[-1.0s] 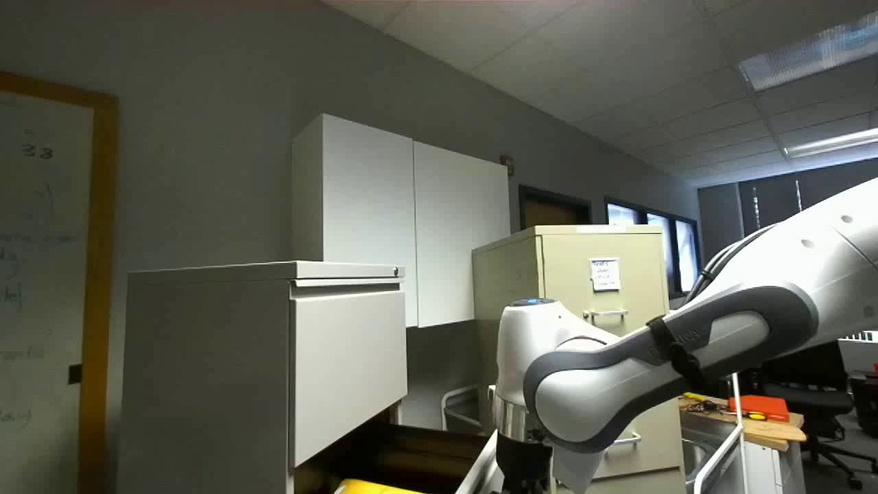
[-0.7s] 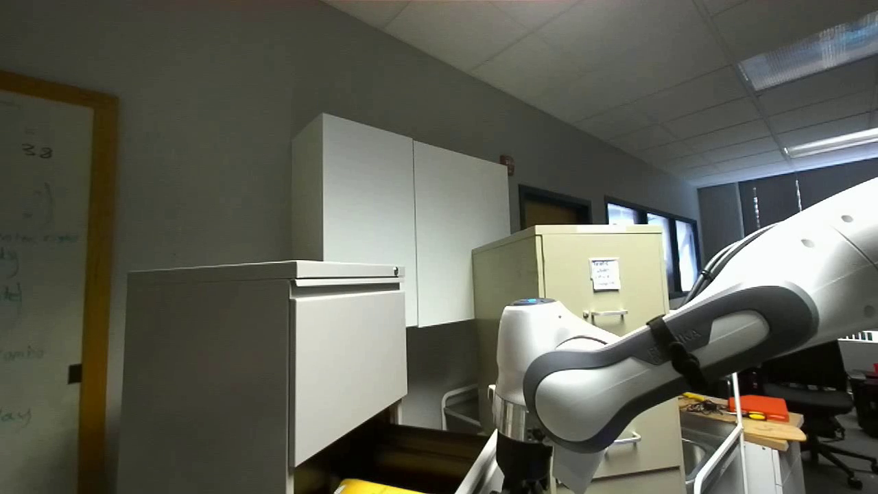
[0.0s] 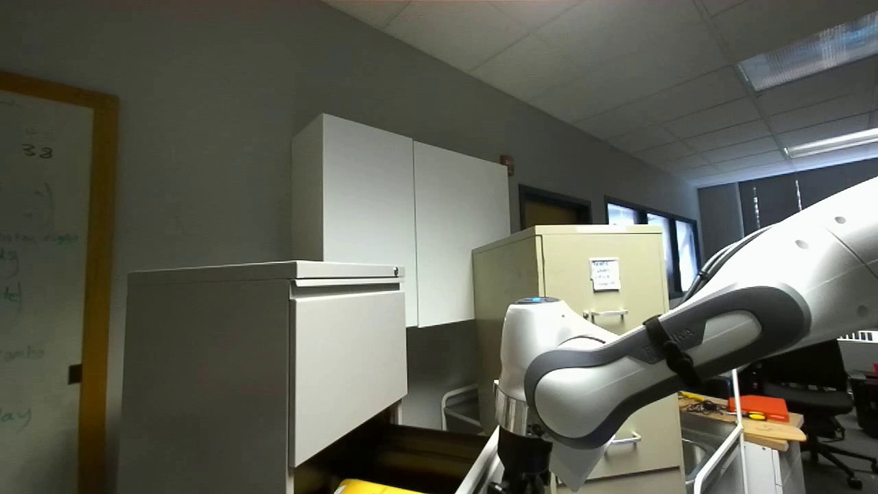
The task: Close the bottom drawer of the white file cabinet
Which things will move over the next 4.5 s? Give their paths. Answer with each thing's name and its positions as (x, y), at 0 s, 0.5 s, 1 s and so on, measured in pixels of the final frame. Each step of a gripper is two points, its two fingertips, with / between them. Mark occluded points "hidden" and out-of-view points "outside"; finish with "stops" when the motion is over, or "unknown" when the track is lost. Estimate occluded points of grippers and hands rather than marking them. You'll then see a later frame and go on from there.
white file cabinet drawer: (403, 467) (403, 467) (403, 467) (400, 467) (392, 468) (383, 470) (374, 472) (361, 473) stops
gripper: outside outside outside outside (441, 469)/(441, 469) (407, 464)/(407, 463) (374, 458)/(374, 458) (349, 454)/(349, 454) (343, 454)/(342, 454) unknown

